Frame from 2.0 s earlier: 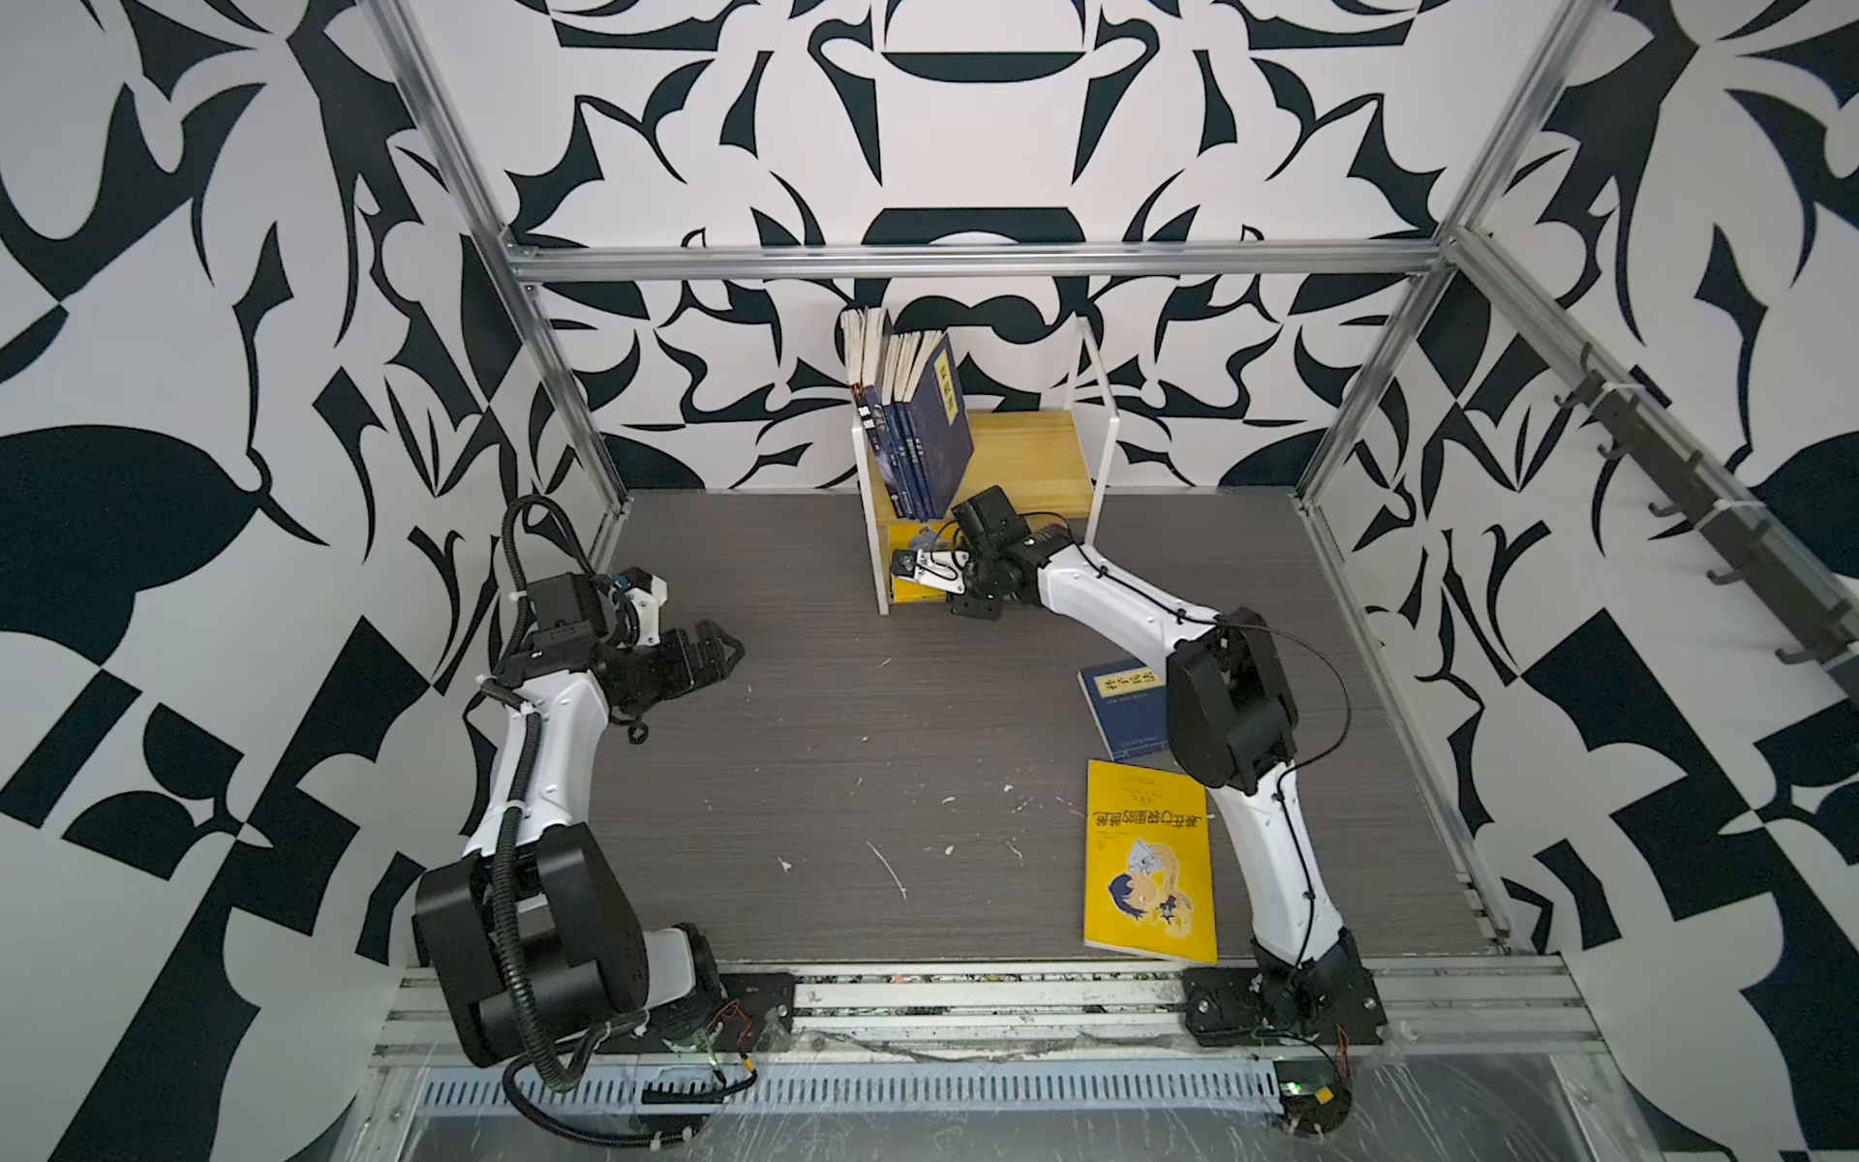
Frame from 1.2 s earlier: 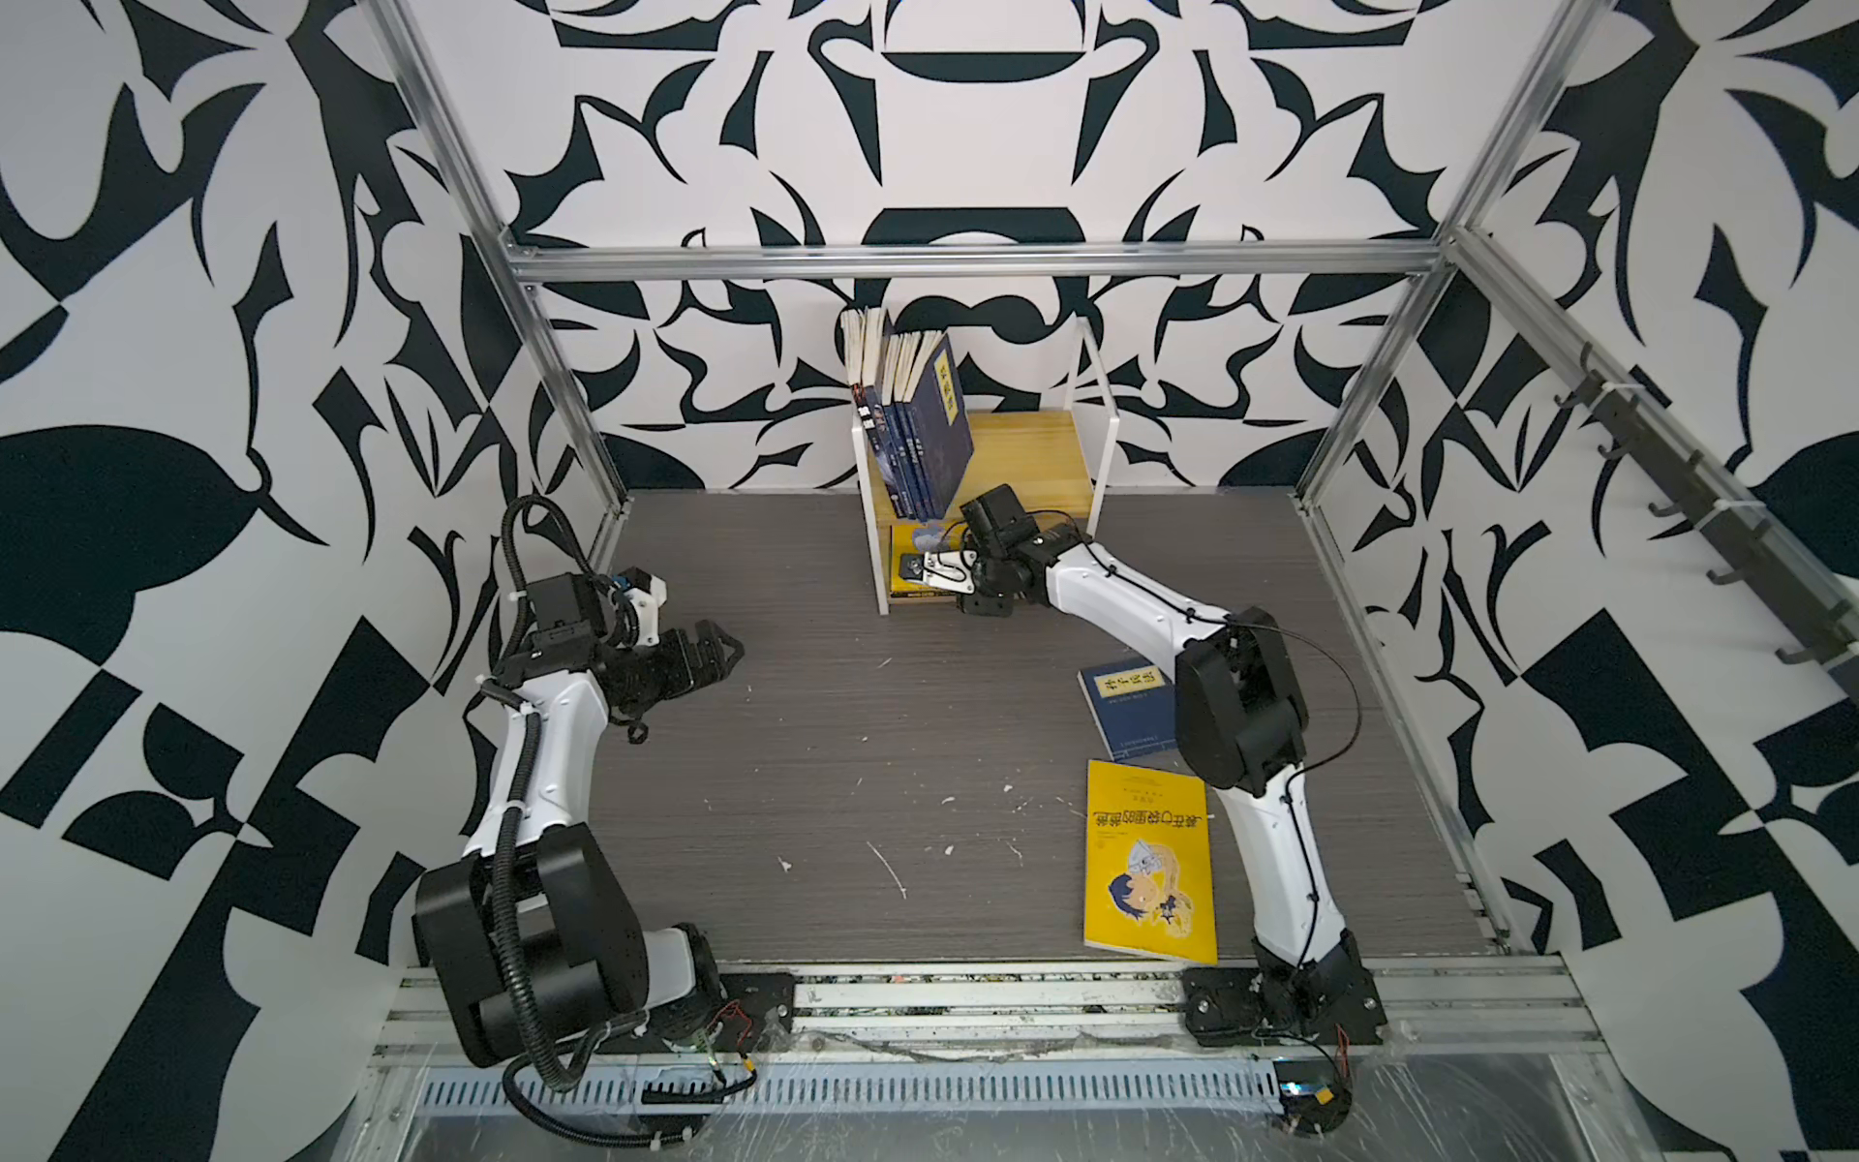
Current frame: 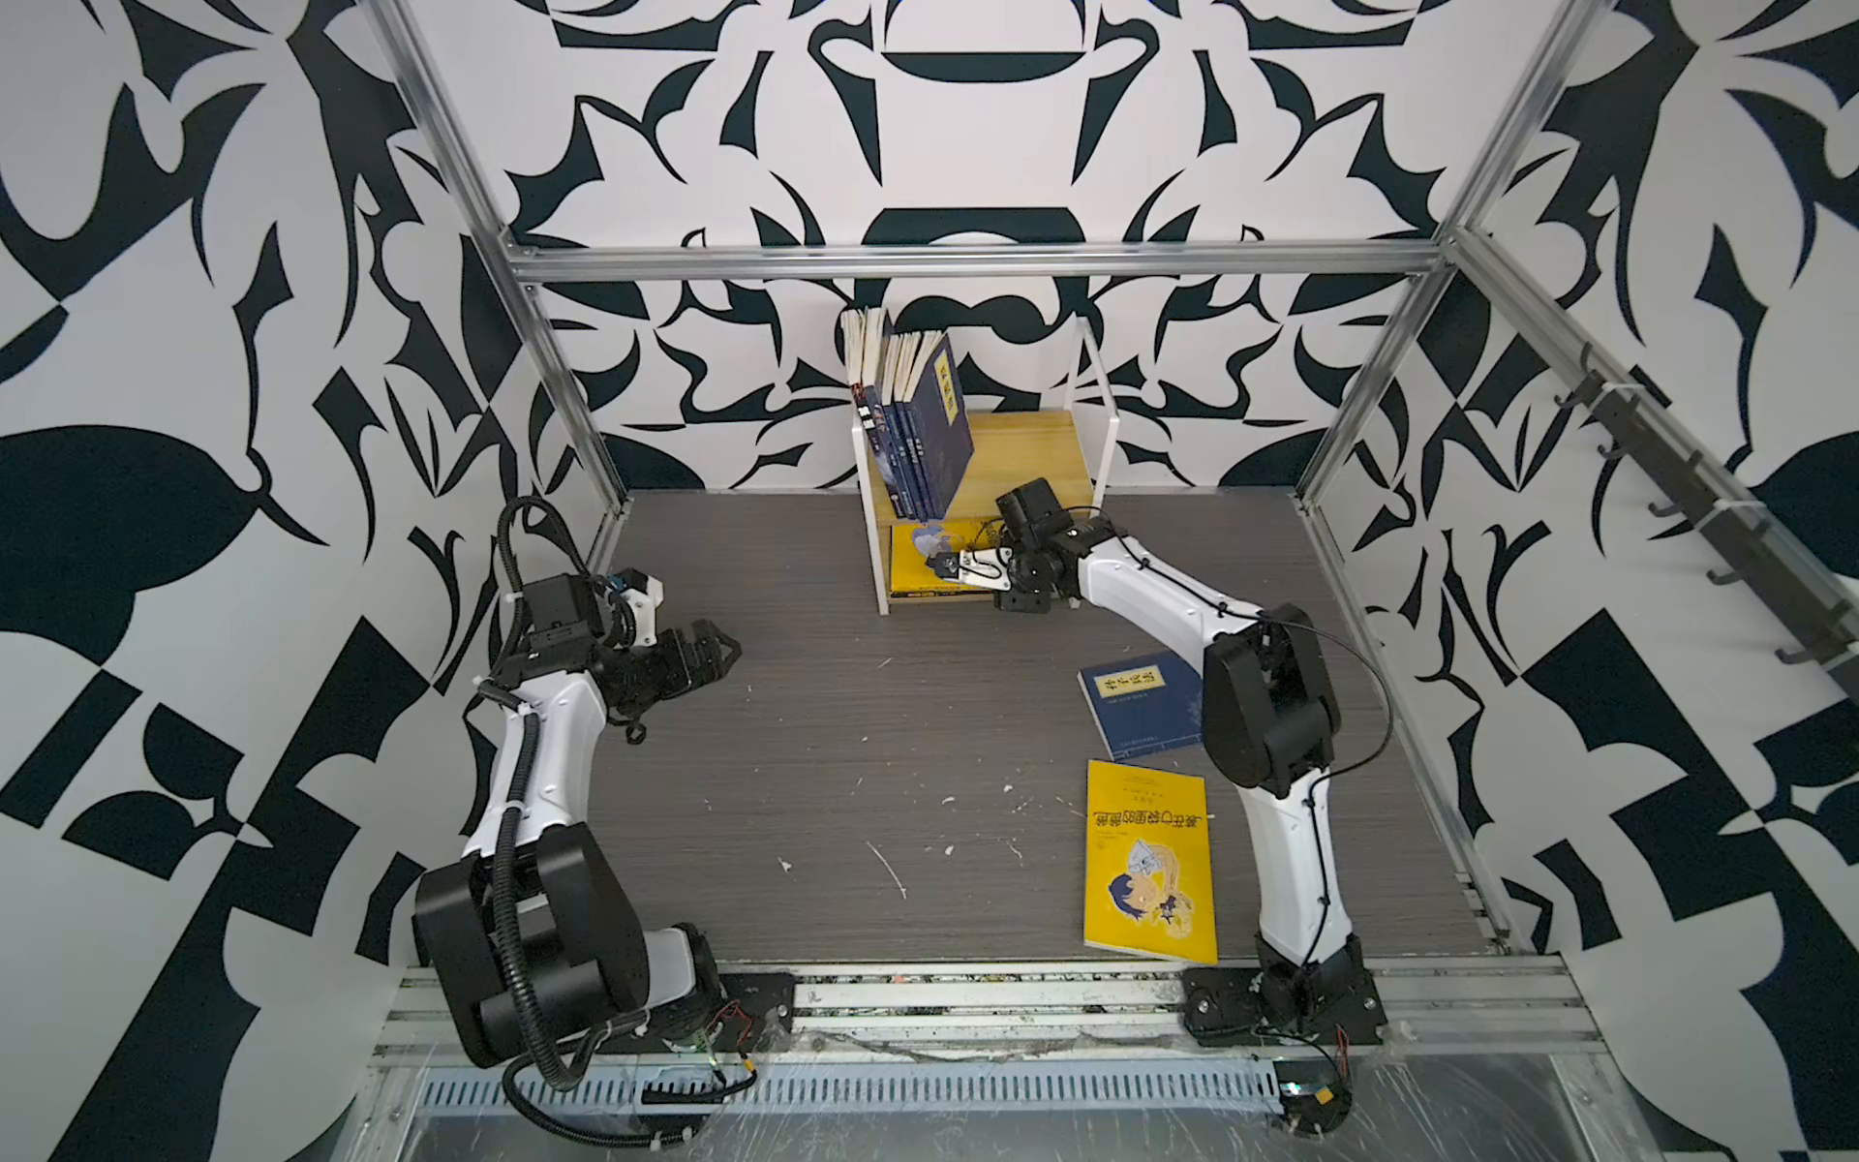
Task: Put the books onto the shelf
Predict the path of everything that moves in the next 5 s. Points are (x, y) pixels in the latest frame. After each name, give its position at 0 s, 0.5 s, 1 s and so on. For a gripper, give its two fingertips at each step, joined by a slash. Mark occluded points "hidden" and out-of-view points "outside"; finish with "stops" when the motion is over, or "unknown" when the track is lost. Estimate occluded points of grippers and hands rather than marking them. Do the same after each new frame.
robot's left gripper: (676, 677)/(737, 649) (676, 677)/(737, 649) (676, 676)/(737, 649) (675, 676)/(737, 648) (675, 676)/(737, 648) (675, 676)/(737, 648) (675, 676)/(737, 648) (675, 676)/(737, 648) (676, 676)/(737, 648) (750, 632)/(813, 630) (891, 665)/(948, 680)
robot's right gripper: (1001, 596)/(1002, 564) (1000, 578)/(1002, 554) (1000, 593)/(1002, 566) (1000, 587)/(1001, 566) (1000, 588)/(1002, 561) (1005, 587)/(1006, 559) (1009, 583)/(1010, 560) (1004, 583)/(1005, 563) (998, 583)/(1000, 559) (1022, 590)/(1039, 553) (1114, 698)/(1154, 684)

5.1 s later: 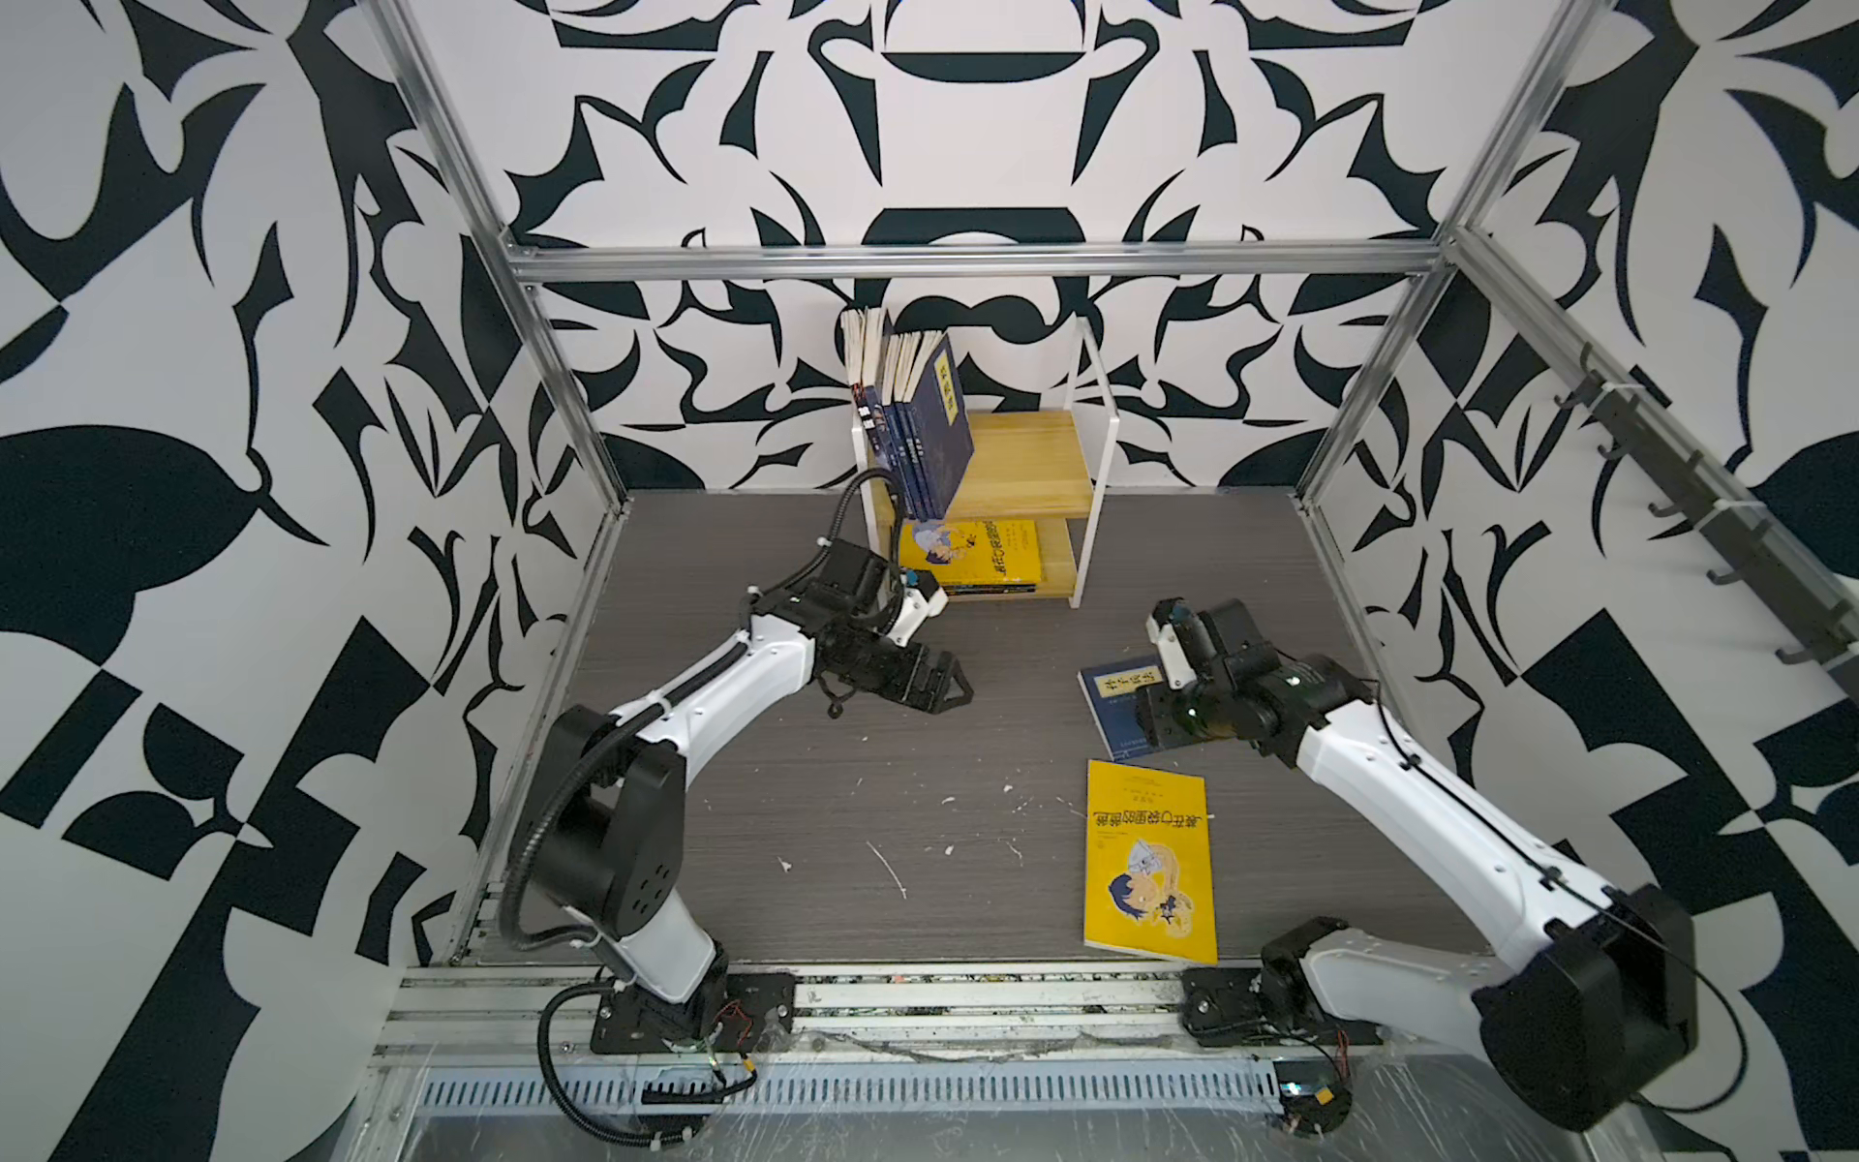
yellow picture book: (1150, 860) (1150, 860) (1144, 858) (1102, 837) (1032, 785) (1011, 764) (1012, 764) (1017, 764) (1019, 762) (1025, 752) (1022, 747)
robot's left gripper: (912, 680)/(968, 696) (949, 715)/(1005, 734) (950, 719)/(1007, 734) (950, 735)/(1006, 748) (954, 743)/(1006, 754) (946, 714)/(980, 730) (943, 727)/(968, 741) (944, 736)/(956, 744) (948, 736)/(950, 737) (952, 732)/(954, 734) (934, 719)/(953, 735)
robot's right gripper: (1135, 717)/(1177, 709) (1167, 812)/(1215, 826) (1179, 855)/(1226, 884) (1128, 863)/(1161, 891) (1022, 825)/(1055, 844) (1040, 790)/(1076, 790) (1052, 777)/(1073, 734) (1058, 835)/(1056, 787) (1046, 825)/(1043, 782) (1034, 804)/(1030, 777) (1031, 787)/(1030, 781)

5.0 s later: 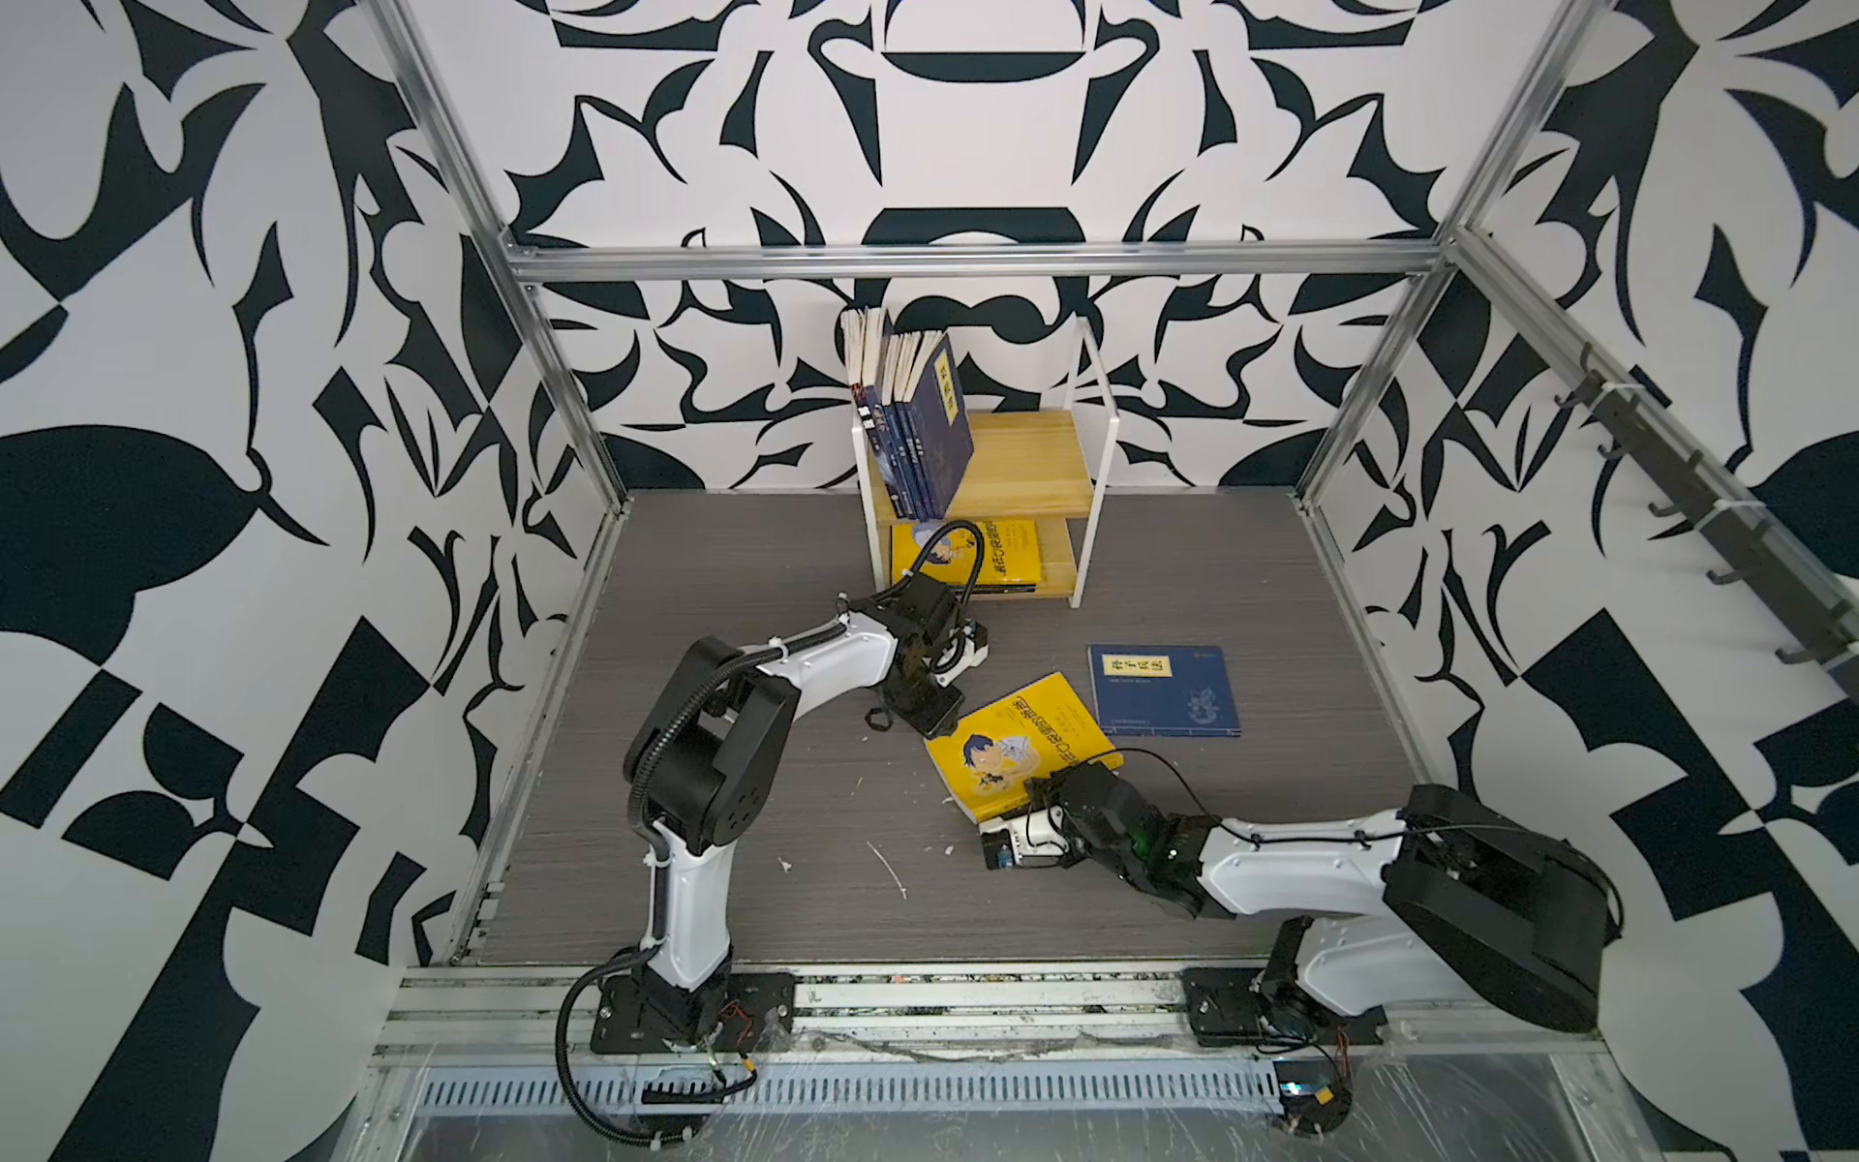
yellow picture book: (1022, 747) (1011, 712) (994, 634) (993, 579) (981, 562) stops
robot's left gripper: (934, 719)/(953, 735) (819, 671)/(881, 696) (727, 667)/(795, 665) (709, 659)/(775, 651) stops
robot's right gripper: (1031, 787)/(1030, 781) (1017, 740)/(1017, 735) (1002, 667)/(1003, 662) (989, 607)/(990, 602) (973, 569)/(974, 565) (964, 604)/(965, 599) (960, 589)/(960, 581) (971, 621)/(966, 576) (1011, 623)/(1006, 583) (1002, 614)/(1000, 593) (992, 589)/(991, 577)

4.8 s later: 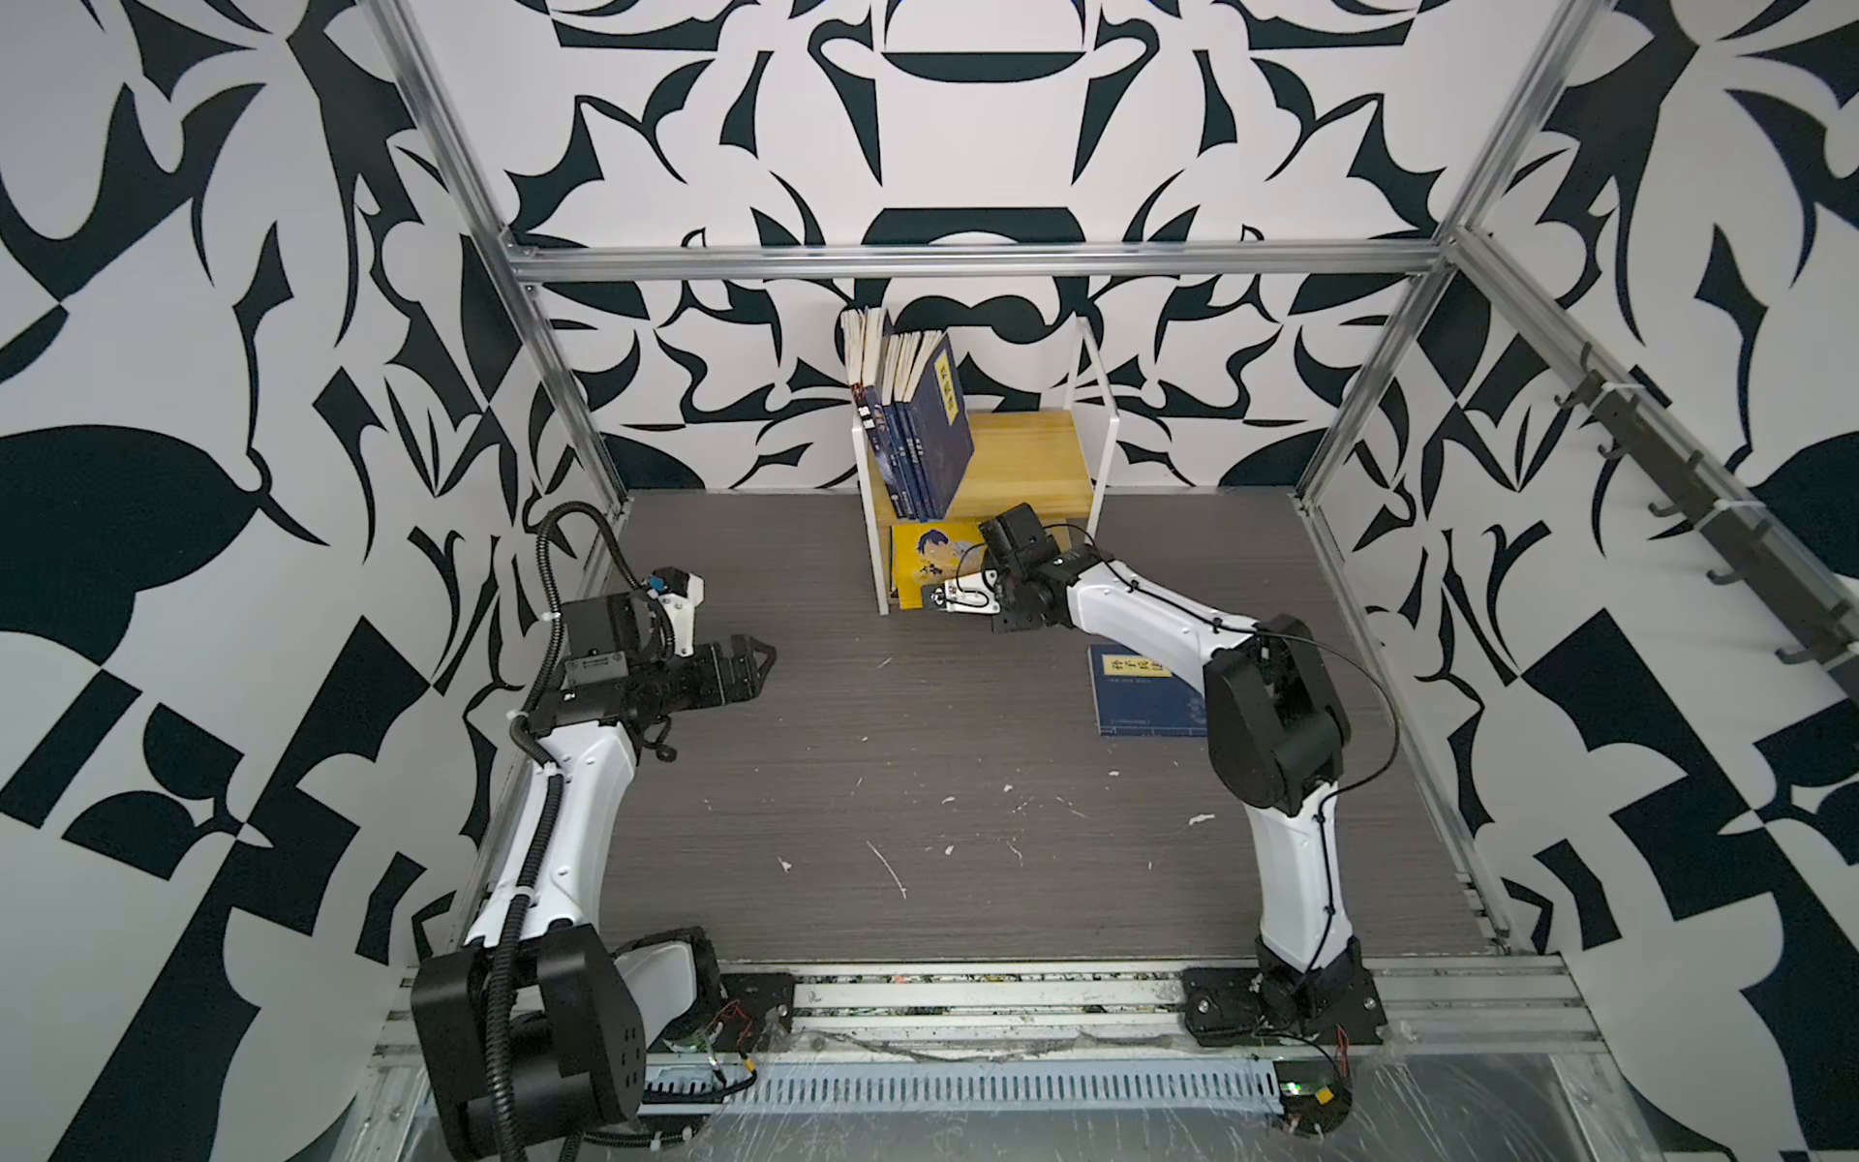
dark blue book: (1165, 691) (1165, 691) (1165, 691) (1165, 691) (1165, 691) (1165, 691) (1165, 691) (1150, 691) (1073, 688) (1009, 686) (990, 686)
robot's right gripper: (996, 597)/(995, 584) (984, 576)/(984, 567) (989, 577)/(988, 560) (1003, 574)/(1002, 561) (1024, 589)/(1034, 555) (1142, 620)/(1191, 600) (1217, 642)/(1275, 658) (1186, 679)/(1233, 697) (1111, 679)/(1156, 688) (1023, 697)/(1068, 696) (1030, 673)/(1074, 677)

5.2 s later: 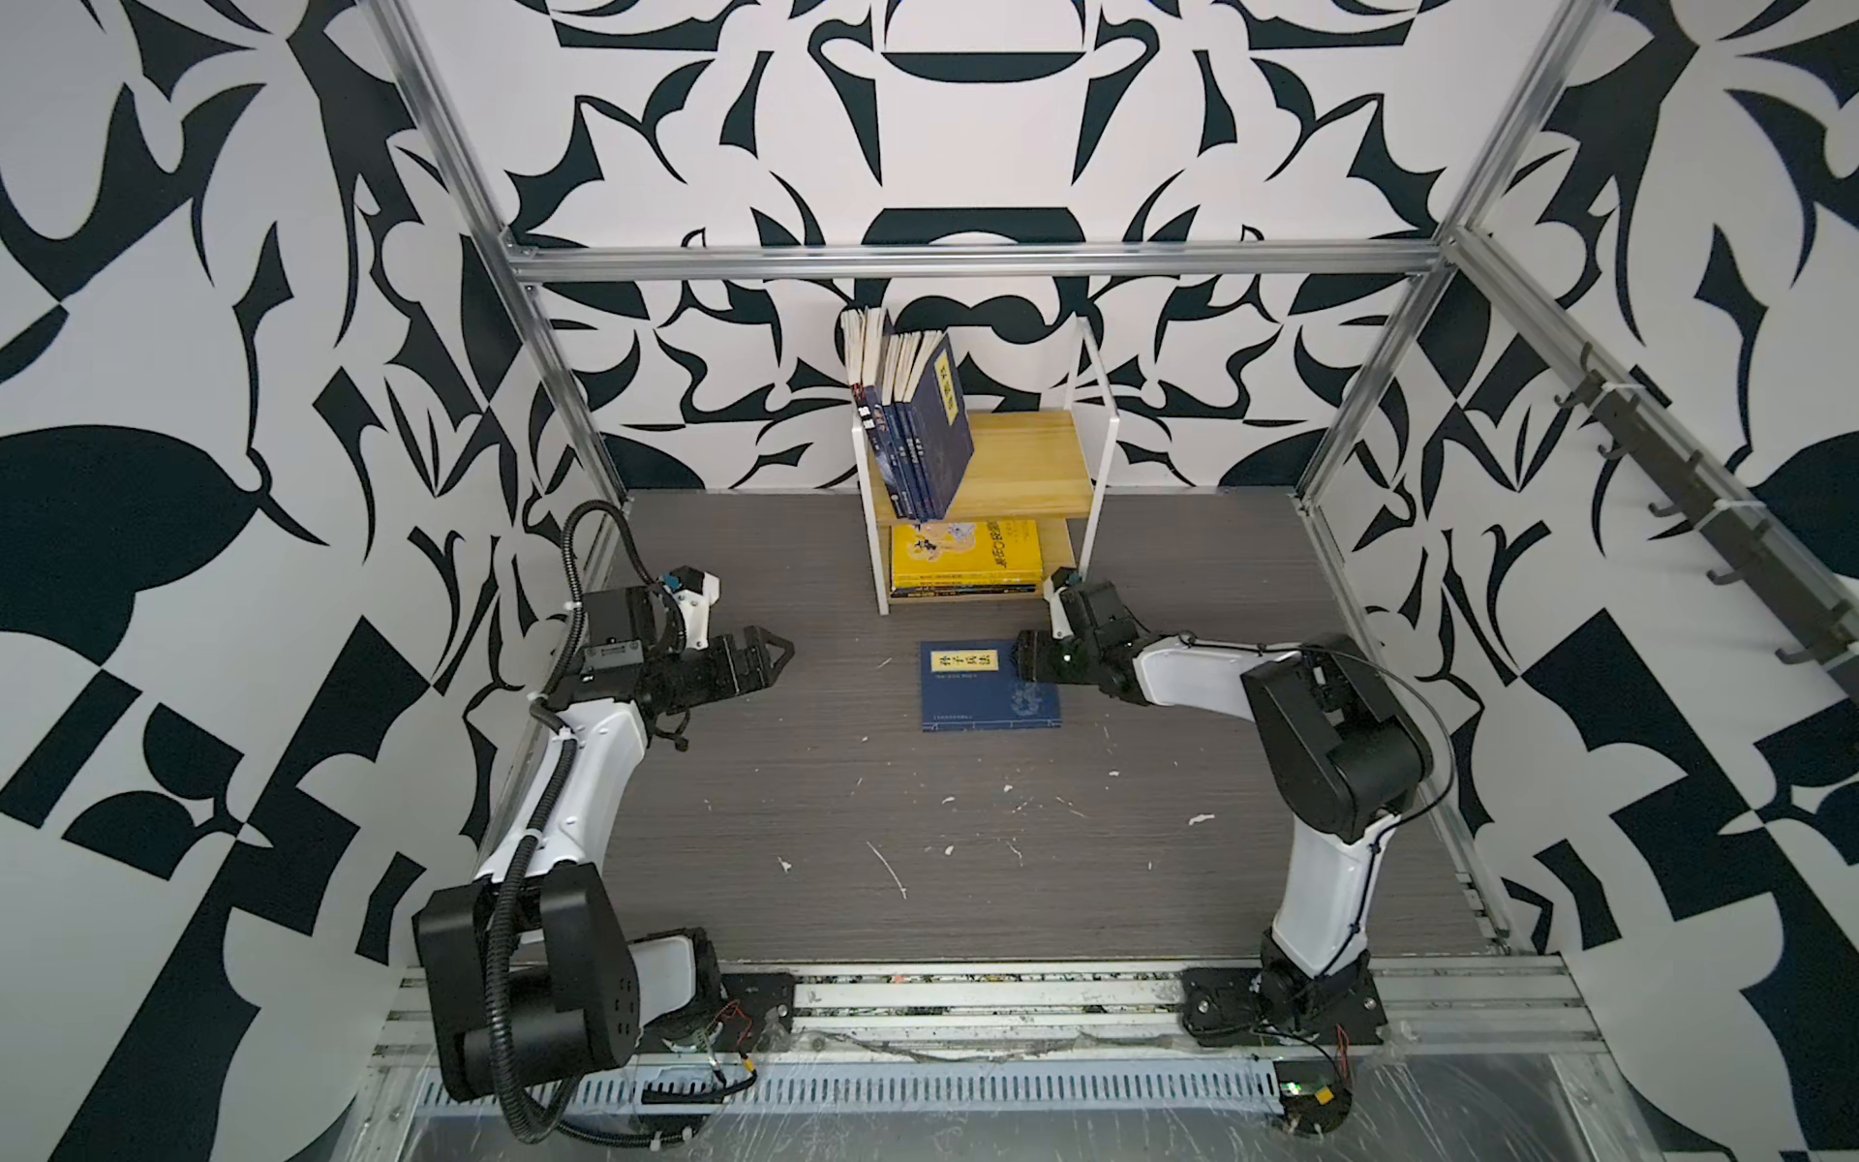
dark blue book: (988, 686) (909, 732) (900, 738) (900, 738) (900, 732) (907, 719) (912, 711) (912, 709) (912, 708) (912, 706) (929, 712)
robot's left gripper: (735, 665)/(791, 648) (756, 670)/(812, 660) (779, 677)/(833, 675) (790, 689)/(834, 685) (806, 707)/(844, 698) (826, 708)/(851, 700) (842, 700)/(847, 698) (847, 687)/(850, 686) (851, 688)/(854, 686) (842, 693)/(857, 685) (776, 667)/(826, 643)
robot's right gripper: (1010, 658)/(1050, 660) (927, 690)/(963, 682) (971, 741)/(1002, 703) (936, 799)/(946, 748) (930, 773)/(942, 729) (925, 764)/(938, 722) (924, 761)/(937, 720) (939, 770)/(951, 719) (936, 756)/(949, 706) (935, 718)/(936, 717) (959, 720)/(960, 719)

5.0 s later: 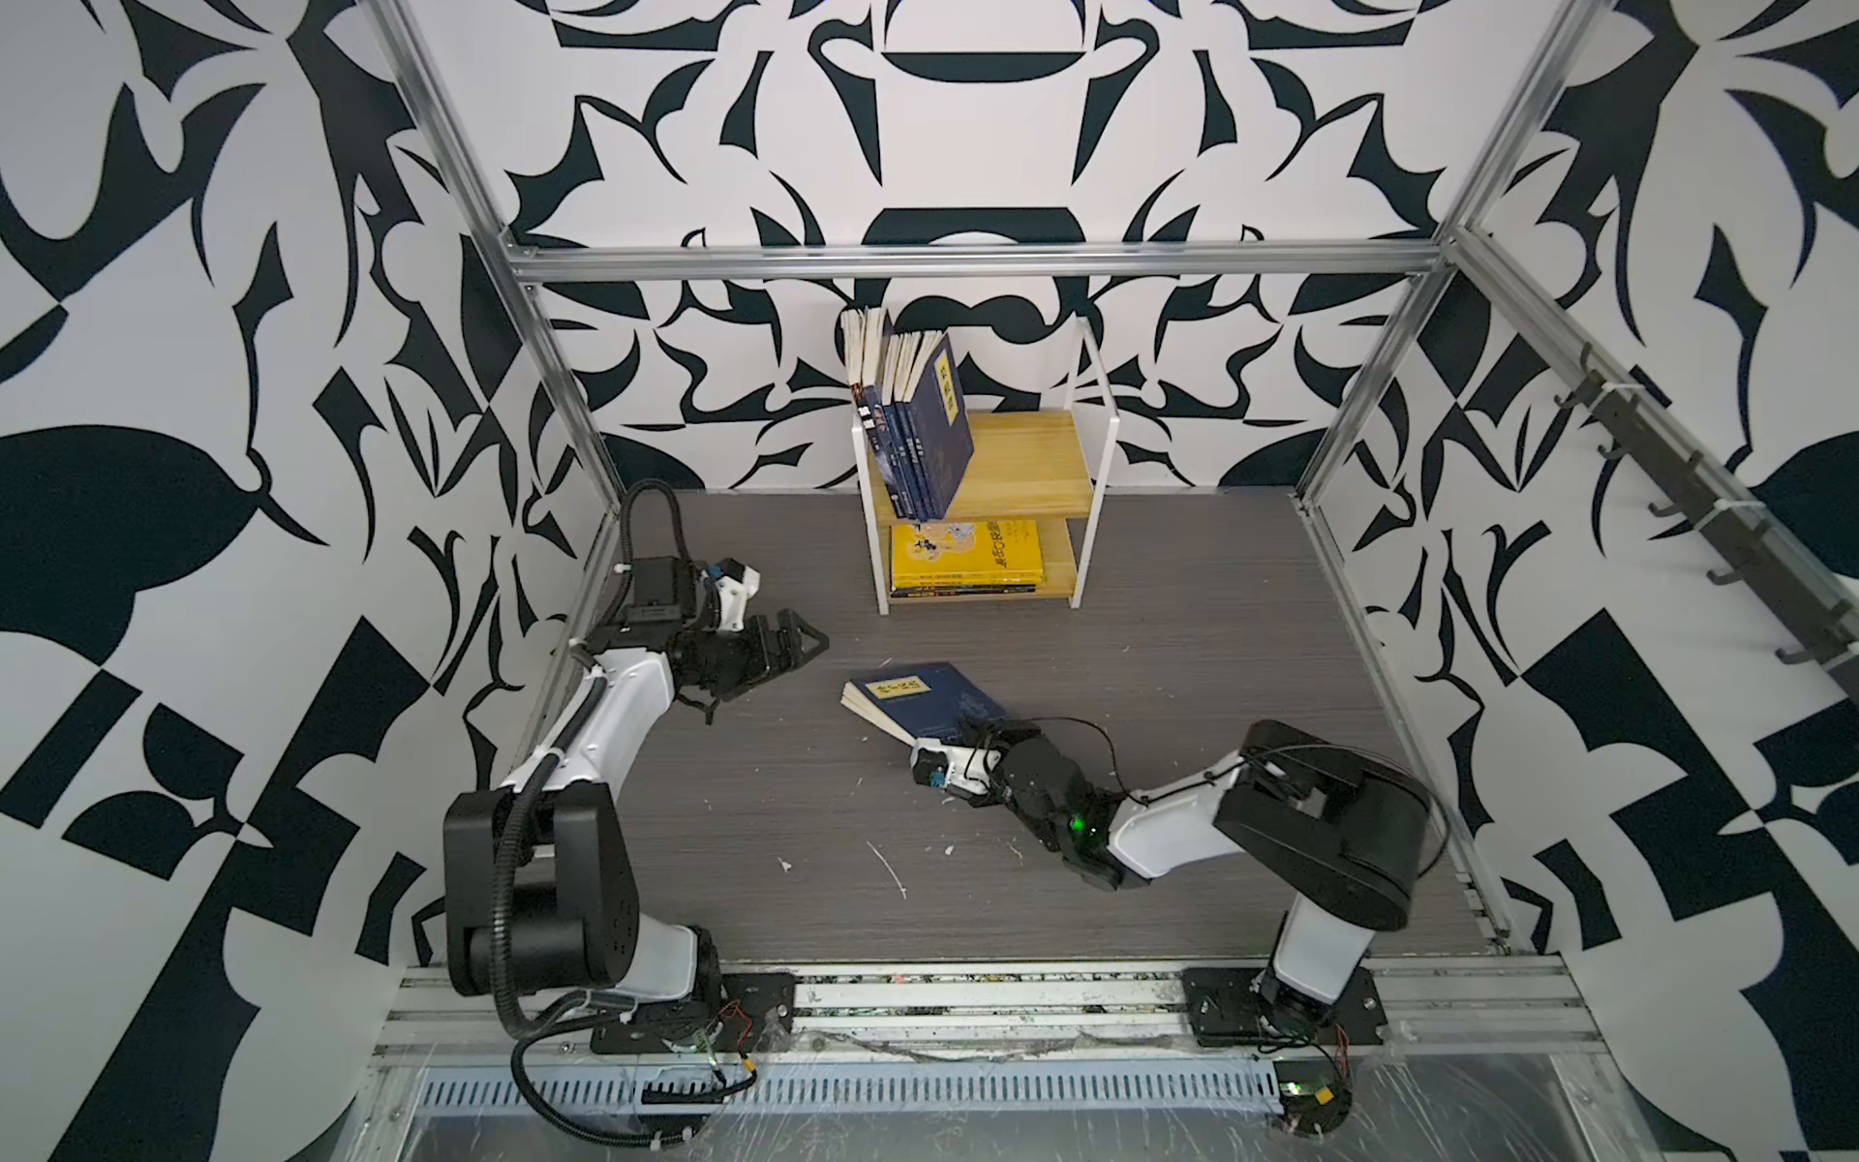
dark blue book: (929, 712) (954, 627) (1026, 511) (1022, 462) (1001, 431) (984, 424) (968, 424) (953, 424) stops
robot's left gripper: (776, 667)/(826, 643) (721, 662)/(777, 634) (707, 655)/(765, 628) (707, 654)/(765, 626) (707, 653)/(765, 626) (707, 653)/(765, 626) (707, 653)/(765, 626) (707, 653)/(765, 626) (706, 653)/(765, 626) (703, 654)/(763, 629) (708, 638)/(776, 636)
robot's right gripper: (959, 720)/(960, 719) (990, 653)/(991, 651) (1042, 550)/(1044, 550) (1047, 454)/(1049, 454) (1006, 459)/(1008, 459) (979, 454)/(980, 454) (951, 462)/(953, 462) (929, 488)/(948, 483) (924, 547)/(948, 535) (974, 586)/(1015, 568) (1054, 657)/(1125, 641)

